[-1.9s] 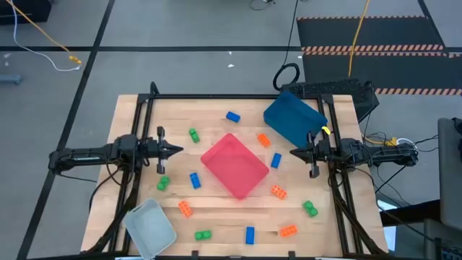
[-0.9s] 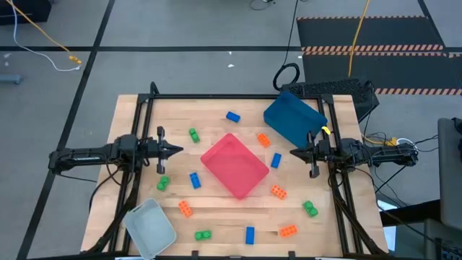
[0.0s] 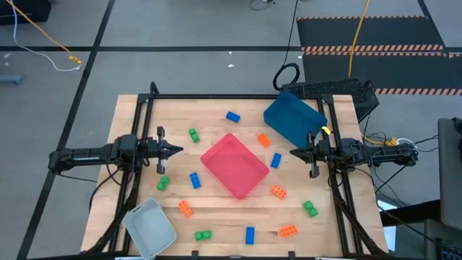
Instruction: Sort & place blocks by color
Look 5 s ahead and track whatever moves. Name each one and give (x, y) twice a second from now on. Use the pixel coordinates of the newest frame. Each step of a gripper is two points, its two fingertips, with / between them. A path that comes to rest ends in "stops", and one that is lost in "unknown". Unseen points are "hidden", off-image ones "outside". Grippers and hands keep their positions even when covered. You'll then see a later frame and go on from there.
robot's left gripper: (184, 150)/(184, 150) (184, 149)/(184, 149) (183, 143)/(183, 144) (178, 124)/(181, 131) (181, 110)/(186, 121) (185, 115)/(186, 127) (191, 119)/(188, 130) (195, 127)/(190, 137) (196, 129)/(191, 140) (194, 134)/(192, 138) (188, 130)/(186, 134)
robot's right gripper: (290, 153)/(290, 153) (293, 150)/(293, 150) (293, 143)/(293, 143) (298, 132)/(298, 132) (292, 142)/(294, 135) (290, 154)/(290, 143) (290, 152)/(291, 140) stops

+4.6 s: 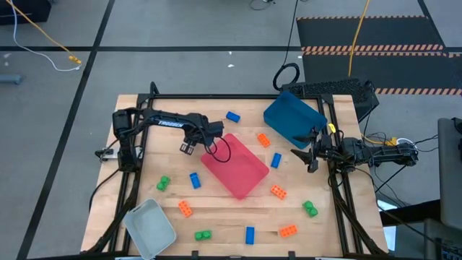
green block: hidden hidden hidden hidden hidden (147, 214) (145, 230) (151, 238) (155, 243) stops
robot's left gripper: (194, 133)/(191, 138) (188, 131)/(186, 135) (177, 144)/(178, 149) (168, 174)/(169, 178) (154, 191)/(155, 194) (148, 212)/(149, 214) (146, 210)/(148, 215) (165, 175)/(168, 185) (190, 159)/(193, 172) (201, 161)/(198, 174) (200, 171)/(194, 182)
robot's right gripper: (291, 151)/(292, 139) (291, 150)/(292, 139) (293, 144)/(296, 132) (295, 142)/(297, 131) (292, 144)/(294, 134) (292, 144)/(295, 133) stops

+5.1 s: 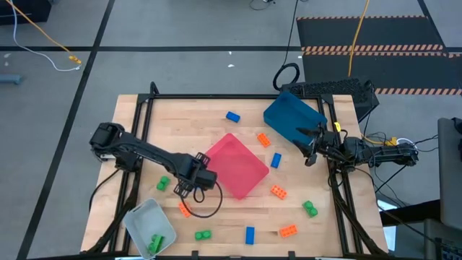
robot's left gripper: (200, 171)/(193, 182) (200, 172)/(192, 182) (197, 177)/(193, 182) (204, 170)/(200, 176) (224, 145)/(222, 152) (226, 136)/(224, 154) (257, 118)/(259, 130) (251, 101)/(254, 112) (220, 98)/(225, 109) (214, 108)/(218, 118) (213, 100)/(218, 111)
robot's right gripper: (292, 141)/(296, 130) (292, 141)/(296, 131) (292, 141)/(296, 131) (292, 141)/(296, 130) (292, 141)/(296, 130) (292, 141)/(296, 130) (298, 133)/(302, 123) (297, 127)/(304, 117) (273, 114)/(281, 106) (259, 120)/(267, 113) (259, 134)/(267, 125)

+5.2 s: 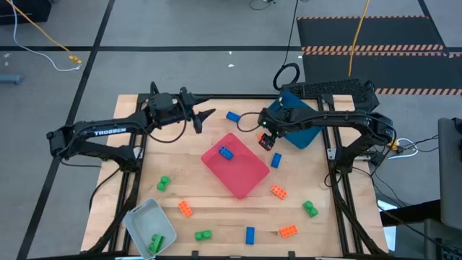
robot's left gripper: (211, 99)/(216, 110) (213, 103)/(218, 114) (215, 111)/(218, 123) (215, 115)/(219, 126) (214, 122)/(218, 132) (214, 116)/(219, 127) (215, 118)/(219, 129) stops
robot's right gripper: (264, 138)/(272, 128) (260, 142)/(267, 134) (262, 144)/(269, 135) (261, 141)/(269, 133) (262, 144)/(269, 136) (261, 142)/(269, 134) (265, 139)/(267, 136) stops

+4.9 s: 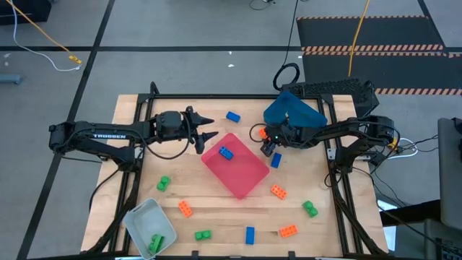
orange block: (264, 135) (262, 139) (261, 140) (261, 140) (261, 140) (261, 139) (262, 131) (289, 108) (291, 113) stops
robot's right gripper: (261, 140)/(266, 134) (262, 143)/(264, 139) (262, 145)/(267, 136) (257, 143)/(261, 133) (258, 144)/(260, 134) (258, 146)/(260, 137) (260, 132)/(261, 127) (287, 109)/(291, 104) (291, 110)/(299, 103) (274, 119)/(282, 109) (250, 114)/(257, 102)

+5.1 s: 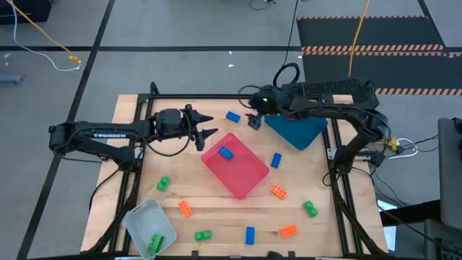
blue block: (276, 160) (276, 160) (276, 160) (276, 160) hidden hidden hidden hidden hidden hidden (245, 164)
robot's right gripper: (245, 114)/(251, 102) (238, 119)/(243, 107) (257, 131)/(261, 119) (274, 154)/(274, 140) (277, 166)/(272, 153) (277, 168)/(271, 156) (277, 166)/(274, 159) (282, 156)/(280, 151) (255, 158)/(254, 152) (247, 167)/(246, 161) (244, 169)/(242, 158)

